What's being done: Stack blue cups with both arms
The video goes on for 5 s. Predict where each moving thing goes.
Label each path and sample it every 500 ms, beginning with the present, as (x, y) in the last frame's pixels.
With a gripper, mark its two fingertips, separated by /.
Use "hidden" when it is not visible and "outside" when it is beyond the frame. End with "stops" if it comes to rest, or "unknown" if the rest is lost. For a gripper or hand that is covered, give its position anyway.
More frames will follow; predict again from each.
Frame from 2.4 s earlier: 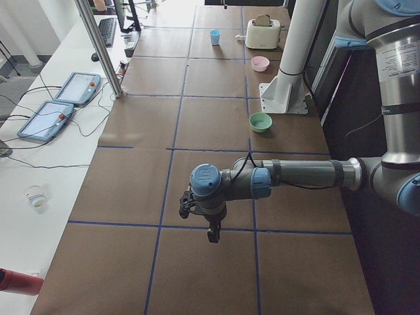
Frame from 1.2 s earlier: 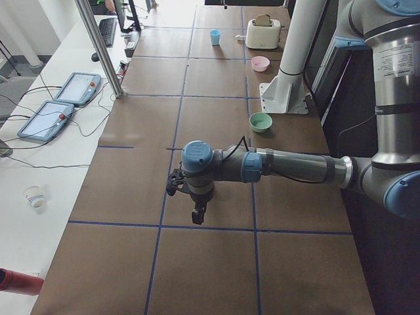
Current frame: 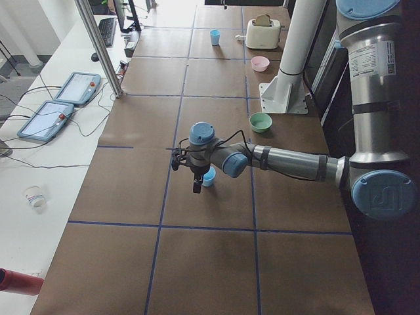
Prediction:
light blue cup: (208, 177) (208, 177) (208, 177) (207, 175) (203, 158) (196, 120) (201, 108) (206, 96) (208, 91) stops
robot's left gripper: (198, 192)/(201, 173) (202, 193)/(204, 176) (206, 193)/(209, 177) (207, 187)/(207, 180) (205, 169)/(205, 169) (196, 126)/(196, 125) (205, 97)/(205, 97) (208, 93)/(208, 93) (209, 97)/(209, 91) (208, 96)/(209, 85) (200, 125)/(206, 112)

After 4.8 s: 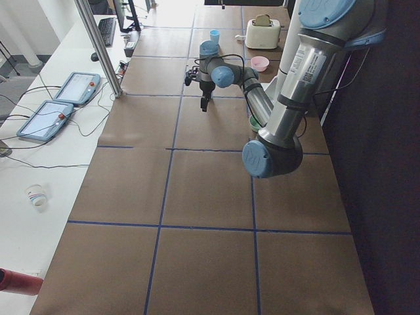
light blue cup: (215, 37) (215, 37) (215, 37) (215, 37) (215, 37) (215, 37) (215, 37) (212, 40) (206, 47) (204, 66) (208, 75)
robot's left gripper: (205, 112)/(209, 100) (191, 161)/(200, 146) (205, 218)/(212, 196) (215, 230)/(220, 206) (214, 229)/(220, 205) stops
robot's right gripper: (223, 12)/(220, 7) (222, 11)/(220, 7) (222, 11)/(219, 7) (218, 14)/(216, 10) (214, 27)/(213, 22) (215, 35)/(214, 29) (215, 39)/(214, 35) (213, 39)/(213, 39) (207, 48)/(207, 48) (206, 67)/(206, 66) (211, 73)/(211, 73)

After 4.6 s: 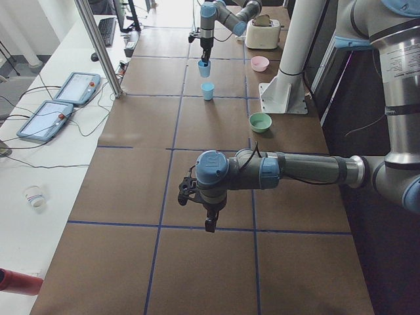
light blue cup: (204, 69) (208, 75) (208, 81) (208, 86) stops
robot's left gripper: (213, 227)/(218, 203) (213, 226)/(218, 203) (212, 226)/(217, 203) (212, 226)/(217, 203) (212, 227)/(217, 203) (211, 229)/(216, 205) (212, 230)/(217, 206) (215, 234)/(219, 210) (216, 235)/(220, 211) (219, 235)/(223, 211) (225, 238)/(228, 214)
robot's right gripper: (206, 68)/(207, 68) (211, 74)/(211, 74) (211, 78)/(211, 77) (211, 79)/(212, 78) (207, 79)/(211, 72) (195, 57)/(197, 50) (200, 28)/(199, 22) (215, 9)/(212, 4) (225, 5)/outside (228, 6)/(226, 2) (228, 7)/(226, 2)

